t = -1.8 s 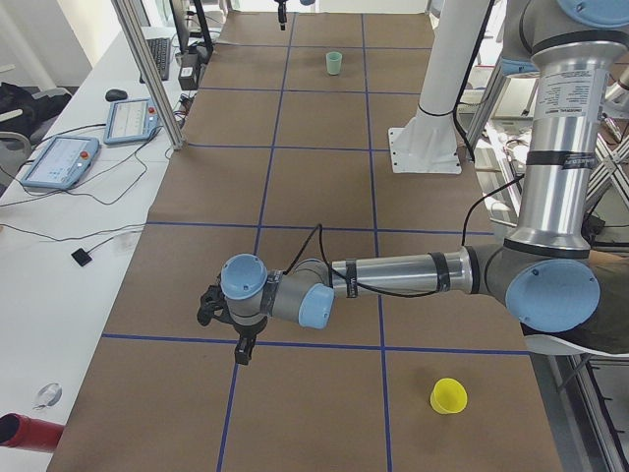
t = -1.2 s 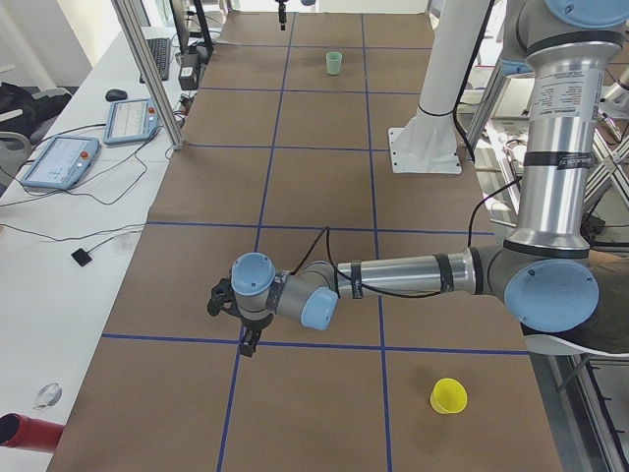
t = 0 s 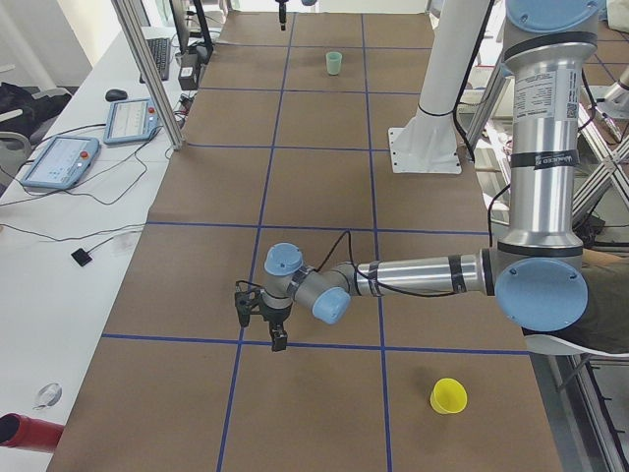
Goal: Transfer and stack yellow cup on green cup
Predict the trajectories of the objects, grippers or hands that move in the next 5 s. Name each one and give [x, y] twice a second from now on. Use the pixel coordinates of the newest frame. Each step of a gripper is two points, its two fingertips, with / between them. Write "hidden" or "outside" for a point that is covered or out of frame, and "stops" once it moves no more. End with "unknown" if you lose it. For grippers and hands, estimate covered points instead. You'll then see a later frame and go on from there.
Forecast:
yellow cup: [448, 396] [448, 396] [448, 396] [448, 396] [448, 396] [449, 397] [450, 398] [450, 398] [451, 398] [453, 399] [449, 419]
robot's left gripper: [274, 349]/[268, 321] [296, 371]/[273, 351] [334, 381]/[303, 376] [377, 350]/[345, 361] [412, 352]/[384, 371] [431, 363]/[407, 382] [445, 383]/[420, 403] [451, 386]/[426, 406] [463, 387]/[438, 409] [468, 394]/[444, 416] [470, 411]/[450, 427]
robot's right gripper: [283, 34]/[284, 27] [283, 36]/[283, 29] [286, 36]/[286, 29] [289, 37]/[288, 30] [291, 40]/[289, 33] [293, 41]/[292, 34] stops

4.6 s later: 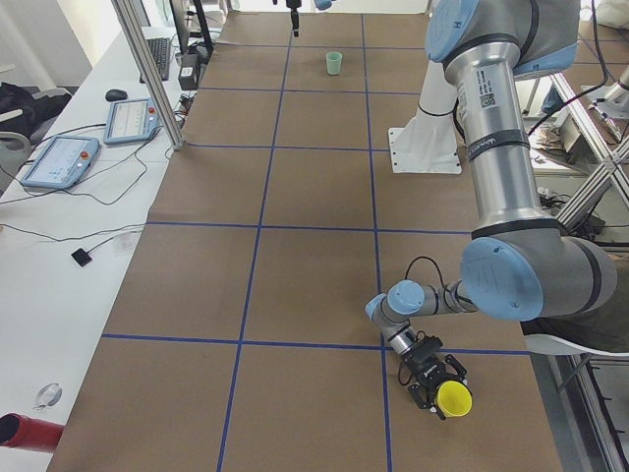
yellow cup: [453, 399] [447, 425] [441, 450] [420, 457] [359, 418] [298, 380] [262, 320] [246, 245] [229, 170] [250, 133] [274, 111]
robot's left gripper: [470, 397]/[445, 419] [469, 419]/[449, 434] [478, 469]/outside outside outside/[355, 470] [315, 427]/[296, 409] [252, 355]/[240, 338] [212, 260]/[210, 244] [217, 182]/[220, 168] [246, 147]/[253, 135] [269, 115]/[278, 104]
robot's right gripper: [296, 41]/[294, 35] [296, 40]/[294, 35] [295, 40]/[293, 34] [294, 40]/[292, 34] [293, 39]/[291, 34] [288, 42]/[287, 36] [284, 44]/[284, 38] [281, 48]/[280, 43] [274, 51]/[272, 46] [267, 58]/[265, 54] [269, 71]/[267, 67]

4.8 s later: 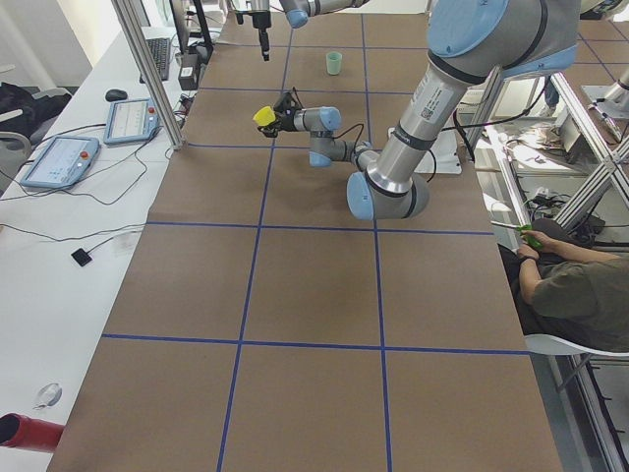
yellow cup: [264, 117] [284, 104] [300, 101] [308, 101] [311, 99] [311, 99] [312, 99] [313, 98] [313, 98] stops
robot's left gripper: [259, 127]/[267, 116] [280, 110]/[291, 100] [293, 108]/[305, 100] [300, 110]/[313, 102] [303, 107]/[315, 99] [303, 106]/[316, 98] [304, 106]/[316, 98] [304, 106]/[317, 98] [304, 105]/[317, 98] [305, 105]/[317, 98] [306, 105]/[323, 94]
robot's right gripper: [267, 64]/[264, 60] [273, 77]/[271, 74] [279, 82]/[276, 80] [292, 89]/[287, 87] [302, 93]/[296, 91] [308, 97]/[302, 96] [308, 99]/[304, 98] [309, 99]/[306, 98] stops

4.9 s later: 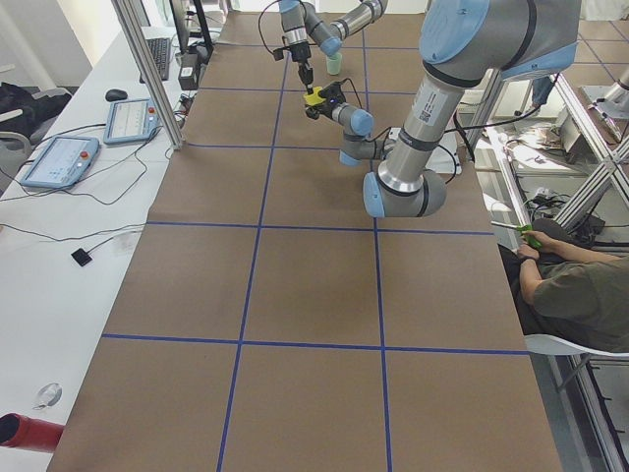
yellow cup: [314, 96] [308, 80] [301, 65] [302, 51] [318, 42] [325, 44] [331, 47] [332, 54] [333, 60] stops
robot's left gripper: [306, 105]/[323, 94] [307, 103]/[324, 91] [306, 103]/[323, 92] [287, 111]/[302, 99] [246, 142]/[257, 127] [222, 162]/[231, 146] [223, 166]/[231, 149] [216, 168]/[225, 150] [200, 187]/[208, 168] [189, 216]/[200, 197] [192, 248]/[204, 224]
robot's right gripper: [310, 98]/[310, 98] [310, 90]/[310, 90] [297, 67]/[297, 67] [299, 47]/[299, 47] [317, 38]/[317, 38] [324, 38]/[324, 37] [329, 43]/[329, 42] [331, 45]/[331, 45] [330, 48]/[331, 44] [311, 49]/[313, 42] [290, 45]/[294, 37]

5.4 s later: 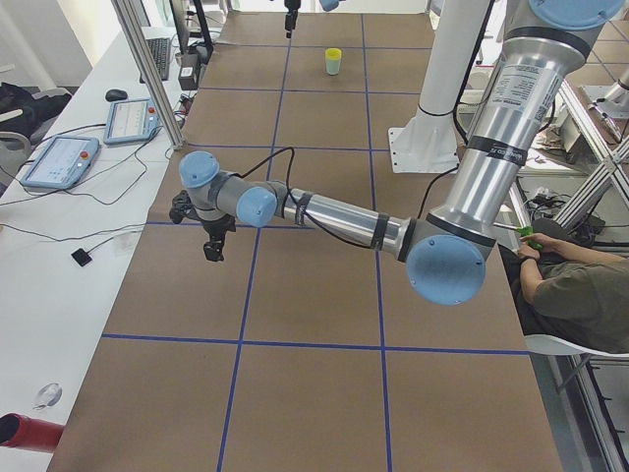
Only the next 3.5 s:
robot's left gripper: [226, 260]/[238, 233] [239, 283]/[254, 256] [257, 308]/[270, 278] [260, 311]/[273, 281] [258, 311]/[271, 281] [261, 313]/[274, 283] [260, 308]/[274, 278] [260, 307]/[273, 277]

